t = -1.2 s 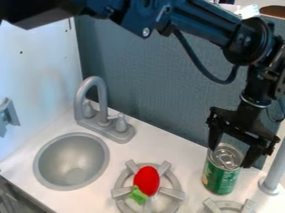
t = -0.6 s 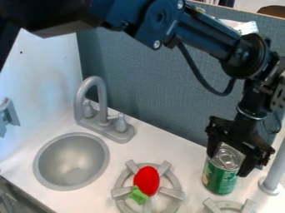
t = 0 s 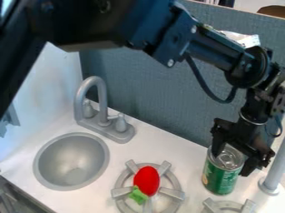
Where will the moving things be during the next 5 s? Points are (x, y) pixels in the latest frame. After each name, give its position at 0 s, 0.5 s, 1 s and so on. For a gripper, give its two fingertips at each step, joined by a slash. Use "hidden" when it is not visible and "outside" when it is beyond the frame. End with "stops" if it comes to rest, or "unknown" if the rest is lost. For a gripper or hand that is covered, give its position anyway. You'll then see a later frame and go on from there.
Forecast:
green tin can: (222, 169) (222, 169) (222, 169) (220, 166) (199, 154) (176, 141) (163, 137) (158, 135) (157, 134) stops
black robot gripper: (215, 157)/(243, 175) (212, 153)/(239, 172) (211, 157)/(237, 175) (210, 155)/(236, 173) (191, 144)/(214, 161) (169, 134)/(191, 148) (156, 129)/(178, 142) (146, 139)/(170, 152) (139, 157)/(166, 173) (131, 176)/(162, 194) (127, 187)/(159, 207)

